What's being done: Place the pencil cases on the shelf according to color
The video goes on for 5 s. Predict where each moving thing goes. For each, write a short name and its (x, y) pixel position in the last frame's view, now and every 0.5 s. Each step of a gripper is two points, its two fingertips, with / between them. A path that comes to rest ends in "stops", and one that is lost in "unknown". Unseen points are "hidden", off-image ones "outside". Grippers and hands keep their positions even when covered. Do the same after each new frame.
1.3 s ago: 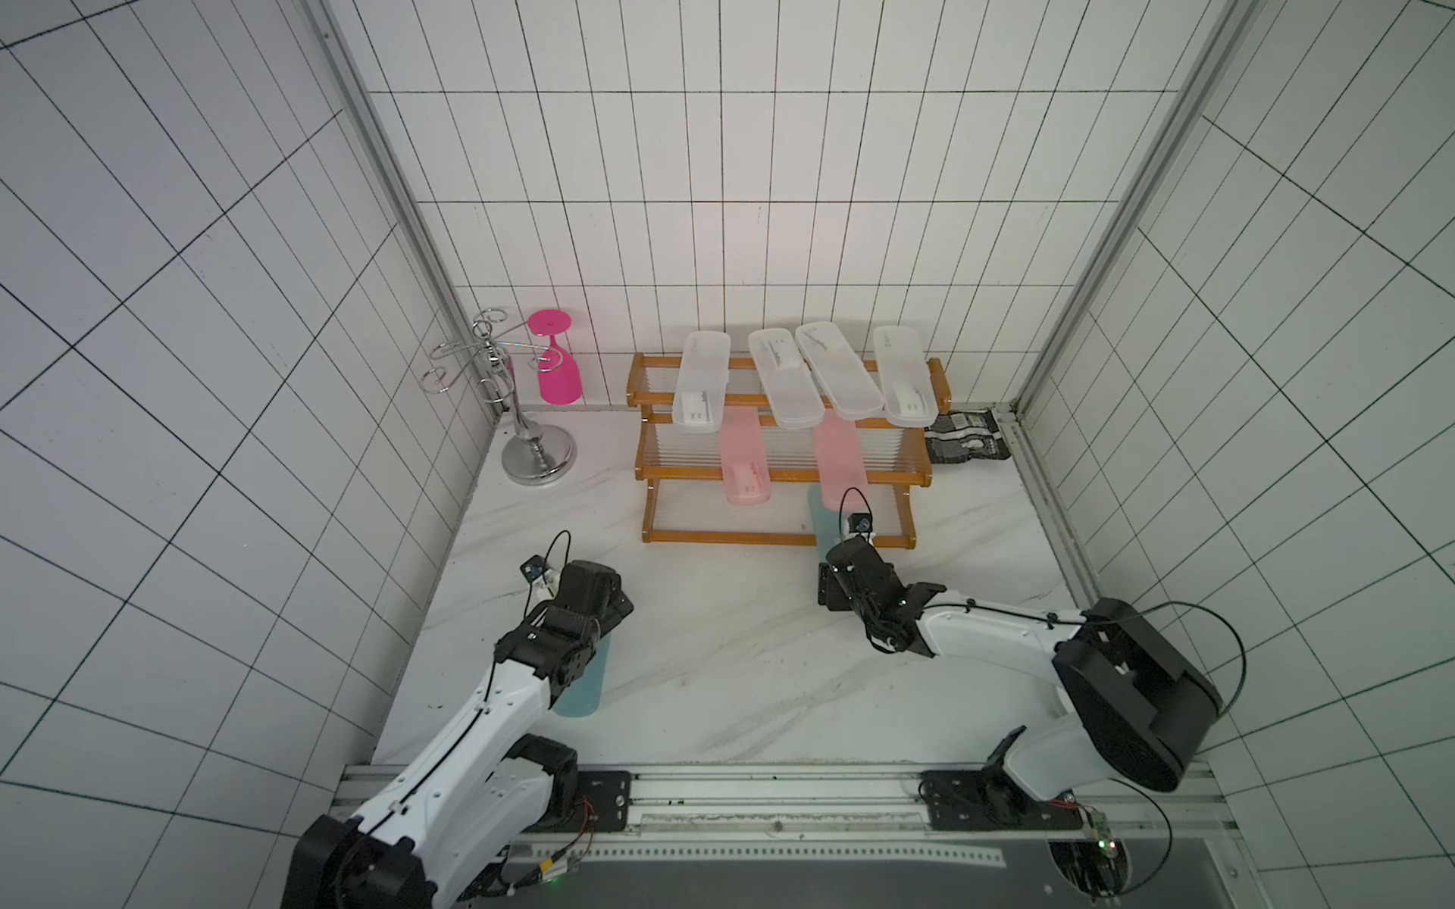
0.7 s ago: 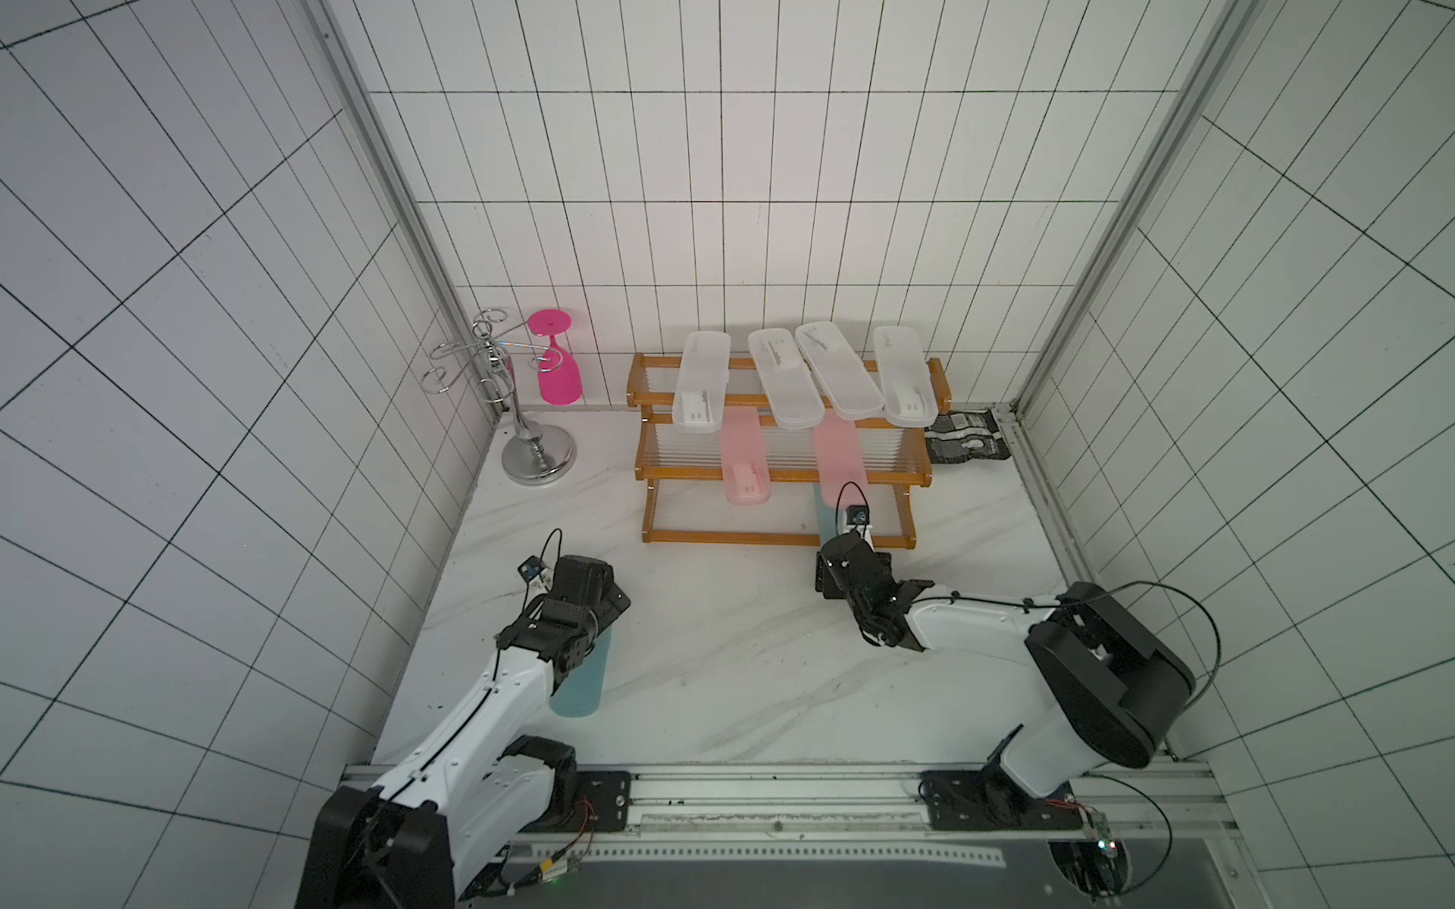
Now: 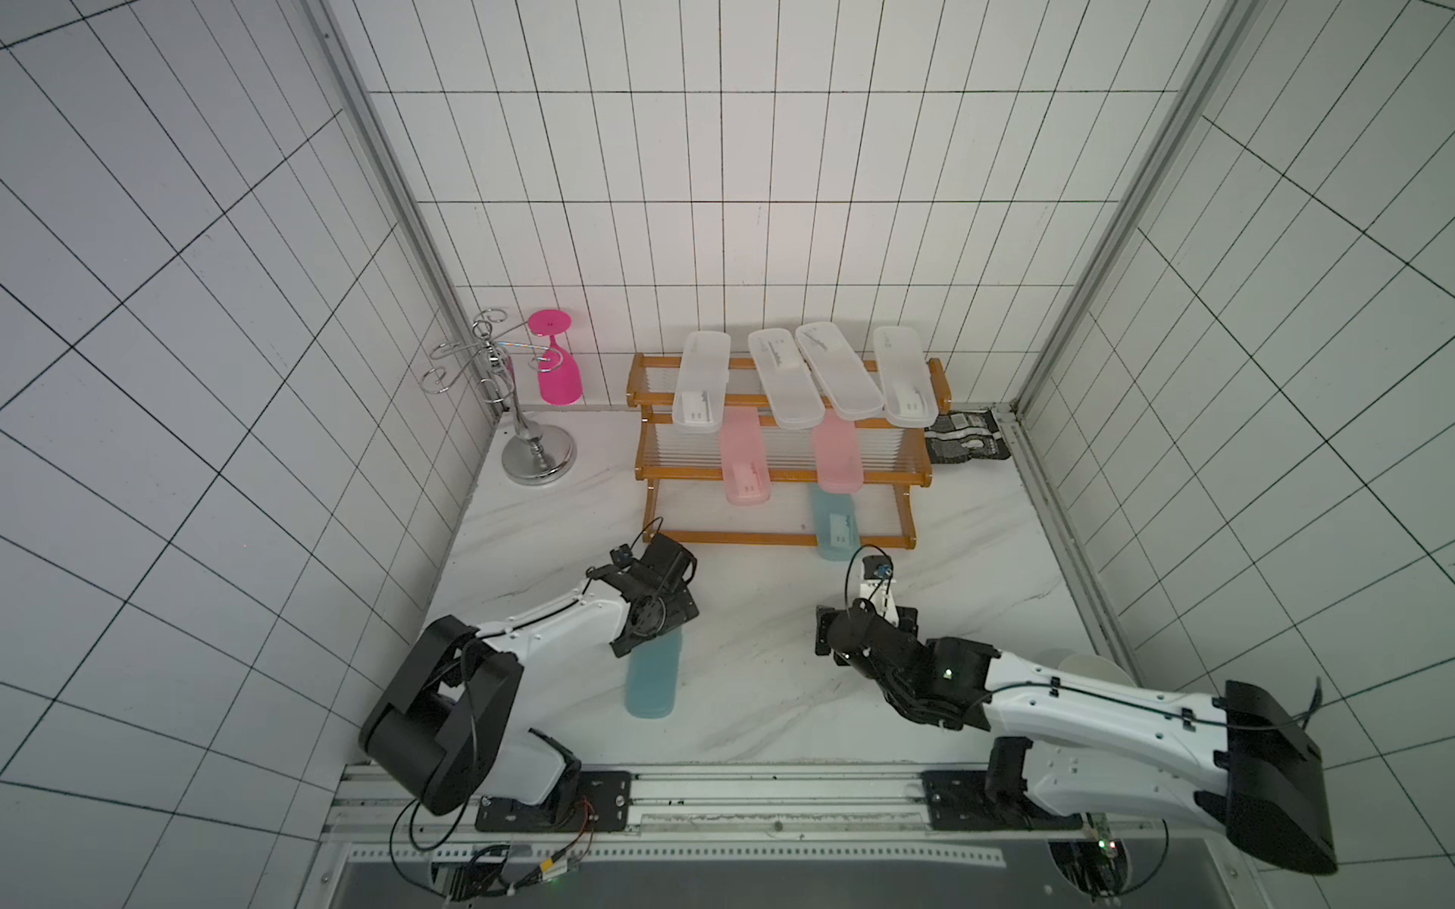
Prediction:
robot's left gripper: (572, 633)/(616, 594) (574, 631)/(614, 588) (558, 654)/(598, 608) (613, 636)/(662, 605) (655, 663)/(710, 644) (643, 686)/(703, 675) (649, 707)/(708, 694) (659, 713)/(718, 698) (658, 714)/(716, 698) (651, 724)/(701, 710) (654, 699)/(703, 686)
robot's right gripper: (816, 541)/(861, 542) (813, 538)/(867, 541) (789, 583)/(846, 584) (811, 606)/(870, 605) (848, 621)/(908, 624) (884, 642)/(946, 650) (884, 659)/(947, 664) stops

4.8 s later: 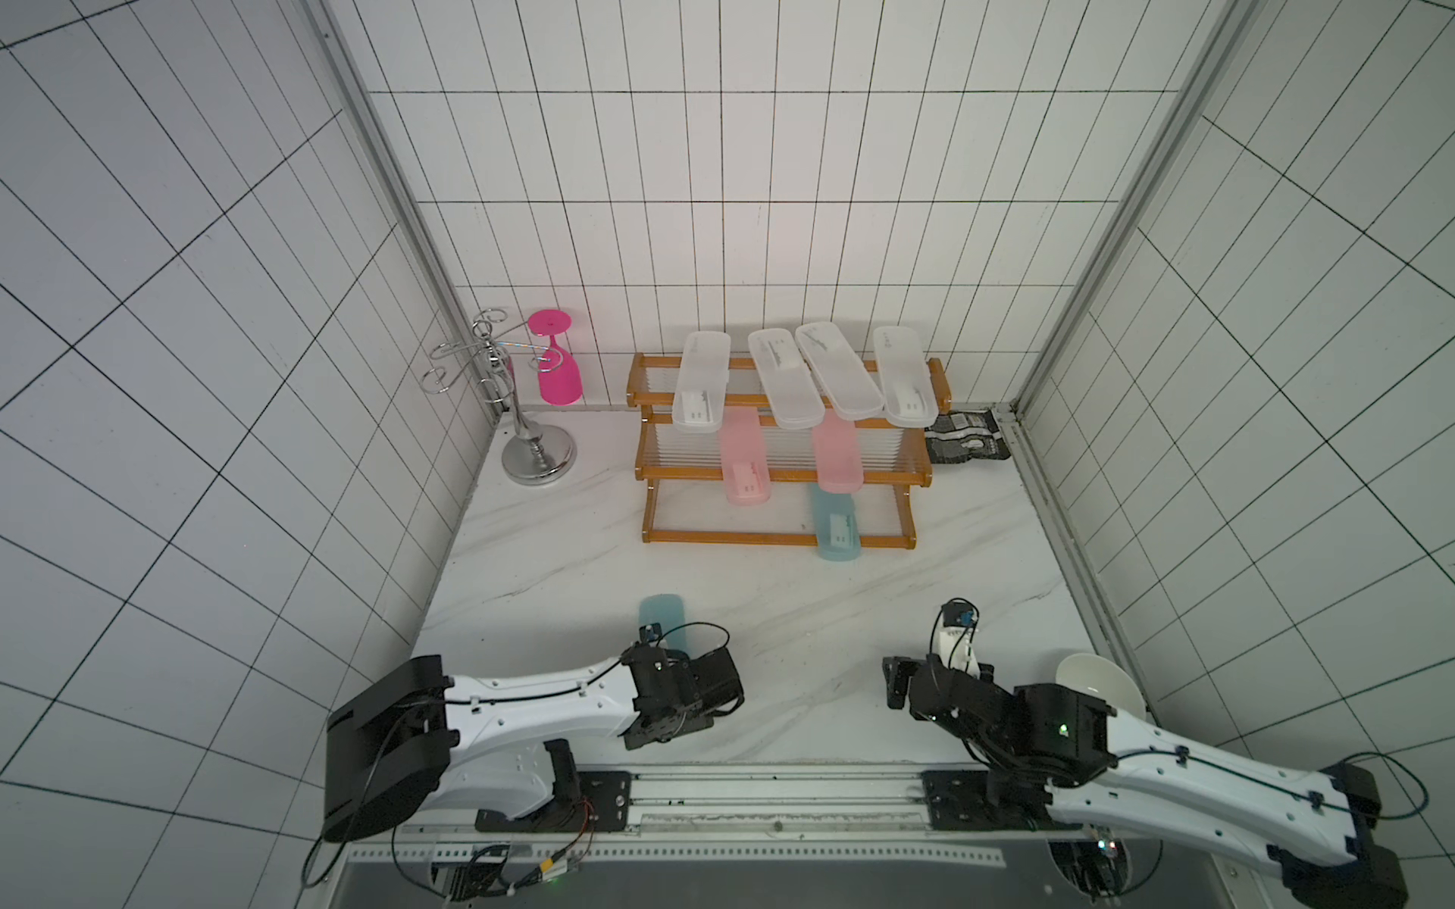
blue translucent pencil case: (666, 664) (674, 612) (684, 552) (687, 527) stops
robot's left gripper: (645, 723)/(694, 709) (665, 652)/(714, 644) (667, 608)/(711, 602) (671, 576)/(713, 572) (666, 554)/(707, 550) (666, 547)/(709, 543) (647, 546)/(700, 540) (597, 546)/(655, 539) (526, 543)/(585, 517) (513, 545)/(567, 519) (535, 512)/(589, 497)
robot's right gripper: (884, 664)/(945, 668) (890, 663)/(951, 665) (896, 646)/(958, 650) (901, 642)/(964, 646) (903, 637)/(967, 642) (899, 637)/(965, 641) (892, 626)/(959, 631) (900, 587)/(963, 597) (985, 522)/(1044, 551) (981, 527)/(1039, 549) (970, 518)/(1027, 535)

